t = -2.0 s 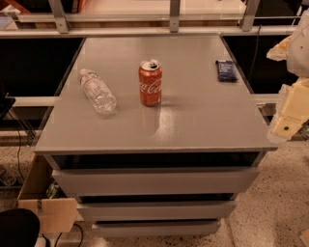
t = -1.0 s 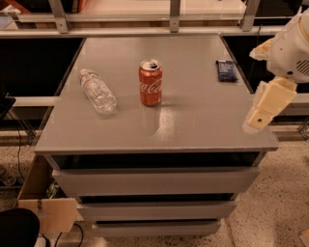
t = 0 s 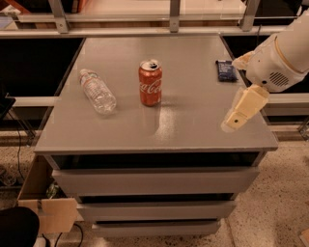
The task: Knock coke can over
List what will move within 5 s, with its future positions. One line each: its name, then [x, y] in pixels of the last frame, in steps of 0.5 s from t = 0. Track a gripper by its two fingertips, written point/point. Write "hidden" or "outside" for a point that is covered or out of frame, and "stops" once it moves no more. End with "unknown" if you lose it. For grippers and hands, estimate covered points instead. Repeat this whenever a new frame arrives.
robot gripper: [225, 128]/[233, 64] [215, 123]/[226, 62] [195, 113]/[209, 57] [182, 109]/[198, 61] [173, 107]/[189, 65] [166, 105]/[182, 68] [160, 104]/[175, 69] [153, 99]/[166, 73] [147, 93]/[156, 76] [148, 92]/[157, 75] [153, 91]/[160, 75]

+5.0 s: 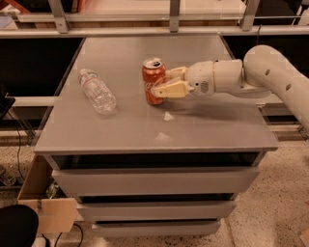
red Coca-Cola can: [154, 81] [162, 78] [165, 77] [167, 80] [170, 85] [172, 90] [177, 90] [180, 89] [184, 91] [184, 89] [182, 88]
robot gripper: [153, 91]/[160, 75] [162, 88]/[166, 71] [167, 89]/[166, 69] [171, 91]/[167, 71] [175, 95]/[171, 76] [178, 99]/[174, 82] [182, 100]/[179, 82] [185, 100]/[181, 78] [187, 106]/[180, 73] [190, 111]/[178, 60] [193, 110]/[180, 55]

